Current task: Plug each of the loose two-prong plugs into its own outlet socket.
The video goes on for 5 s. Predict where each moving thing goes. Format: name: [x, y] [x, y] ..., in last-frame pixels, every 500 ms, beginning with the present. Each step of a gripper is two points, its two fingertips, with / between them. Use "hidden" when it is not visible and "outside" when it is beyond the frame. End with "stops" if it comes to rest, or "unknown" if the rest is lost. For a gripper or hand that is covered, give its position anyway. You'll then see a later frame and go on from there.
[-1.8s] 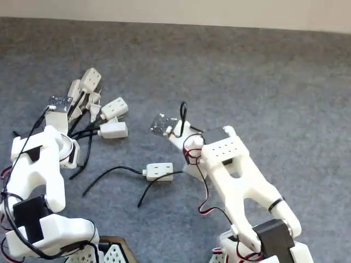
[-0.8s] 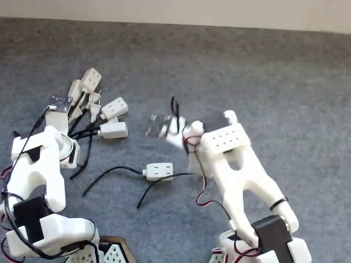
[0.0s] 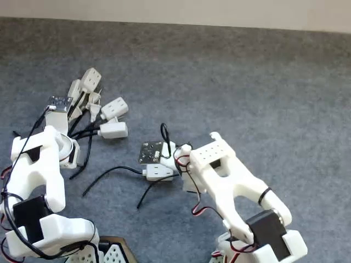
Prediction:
white two-prong plug with black cord: [192, 175] [198, 179] [201, 181] [207, 179] [206, 179] [202, 179] [198, 168] [191, 131] [182, 129] [173, 127] [163, 136]
left gripper: [61, 156]/[69, 157] [61, 156]/[69, 157] [61, 156]/[69, 157] [61, 156]/[69, 157] [61, 156]/[69, 157] [61, 156]/[69, 157] [65, 154]/[73, 156] [80, 147]/[92, 150] [91, 146]/[119, 154] [101, 146]/[146, 158] [112, 148]/[163, 163]
right gripper: [195, 183]/[199, 170] [199, 185]/[203, 174] [202, 186]/[206, 175] [208, 185]/[213, 175] [207, 184]/[212, 174] [202, 184]/[208, 174] [198, 173]/[205, 164] [191, 136]/[199, 128] [181, 133]/[190, 127] [171, 130]/[181, 125] [161, 138]/[172, 134]

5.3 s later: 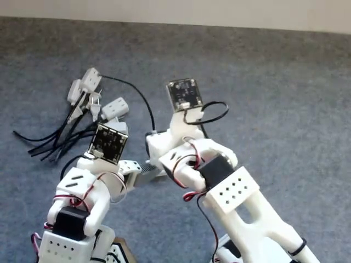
white two-prong plug with black cord: [156, 141] [161, 152] [175, 162] [198, 179] [223, 186] [216, 179] [218, 185] [221, 187] [221, 185] [221, 180] [221, 177]
right gripper: [155, 144]/[165, 139] [161, 148]/[170, 144] [173, 151]/[181, 147] [210, 159]/[216, 157] [241, 173]/[248, 171] [233, 150]/[246, 148] [250, 145]/[269, 144] [230, 173]/[248, 166] [222, 188]/[236, 178] [220, 187]/[232, 178] [220, 183]/[230, 176]

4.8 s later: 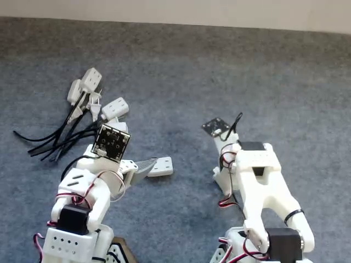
white two-prong plug with black cord: [221, 177] [222, 177] [222, 177] [166, 151] [149, 169] [153, 161] [156, 153] [162, 152] [168, 152] [175, 151] [185, 147]
left gripper: [111, 147]/[158, 159] [111, 147]/[158, 159] [111, 147]/[158, 159] [94, 142]/[144, 147] [92, 142]/[141, 145] [96, 142]/[149, 145] [99, 141]/[149, 142] [99, 141]/[147, 143] [98, 141]/[145, 145] stops
right gripper: [220, 184]/[230, 176] [220, 183]/[230, 176] [220, 183]/[230, 176] [166, 158]/[174, 151] [150, 174]/[157, 167] [153, 168]/[161, 160] [158, 161]/[166, 153] [162, 158]/[170, 151] [166, 157]/[175, 150] [172, 155]/[182, 148] [181, 151]/[193, 144]

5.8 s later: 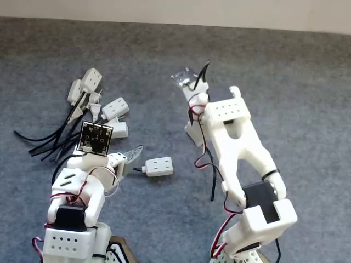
white two-prong plug with black cord: [200, 141] [200, 141] [201, 140] [203, 135] [208, 137] [212, 137] [211, 134] [185, 147] [166, 163] [164, 167] [167, 161]
left gripper: [98, 142]/[143, 146] [98, 142]/[143, 146] [98, 142]/[143, 146] [98, 142]/[143, 146] [98, 142]/[143, 146] [98, 142]/[143, 146] [98, 142]/[144, 146] [93, 142]/[145, 145] [104, 142]/[154, 151] [116, 146]/[164, 163] [122, 147]/[174, 164]
right gripper: [196, 146]/[211, 137] [196, 148]/[211, 139] [198, 147]/[208, 140] [200, 141]/[210, 135] [206, 142]/[215, 136] [209, 142]/[218, 136] [208, 138]/[218, 133] [183, 154]/[192, 148] [167, 170]/[175, 163] [164, 174]/[173, 166] [167, 168]/[175, 161]

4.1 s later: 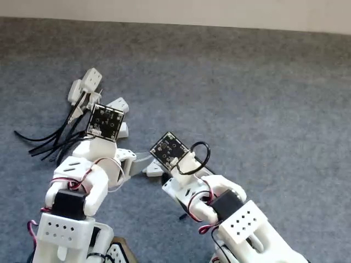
white two-prong plug with black cord: [163, 166] [165, 167] [167, 162] [165, 165] [164, 164] [166, 159] [179, 160] [170, 155] [169, 156] stops
left gripper: [107, 141]/[157, 153] [118, 147]/[166, 166] [119, 146]/[171, 162] [110, 142]/[160, 154] [111, 142]/[159, 152] [108, 141]/[155, 148] [90, 136]/[139, 138] [87, 136]/[135, 134] stops
right gripper: [164, 173]/[172, 165] [165, 174]/[173, 166] [167, 169]/[175, 161] [166, 172]/[174, 164] [165, 171]/[173, 164] [167, 165]/[175, 158] [175, 162]/[185, 157] [165, 154]/[176, 150] stops

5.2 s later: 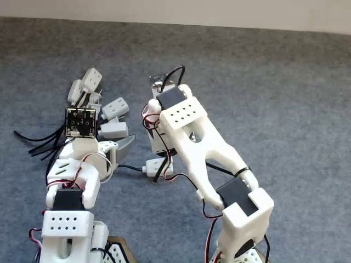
white two-prong plug with black cord: [169, 159] [170, 159] [170, 158] [171, 159] [172, 162] [170, 161] [167, 161] [164, 161] [163, 163] [164, 164] [166, 165]
left gripper: [87, 136]/[135, 135] [87, 136]/[135, 135] [87, 136]/[135, 135] [87, 136]/[135, 135] [87, 136]/[135, 135] [85, 136]/[134, 134] [83, 136]/[131, 132] [81, 136]/[129, 131] stops
right gripper: [165, 157]/[175, 153] [165, 157]/[176, 154] [165, 156]/[176, 153] [166, 157]/[176, 153] [167, 160]/[177, 156] [165, 160]/[175, 156] [162, 159]/[173, 155] [159, 160]/[170, 156] [157, 162]/[168, 158] [158, 163]/[169, 159] [160, 164]/[171, 160]

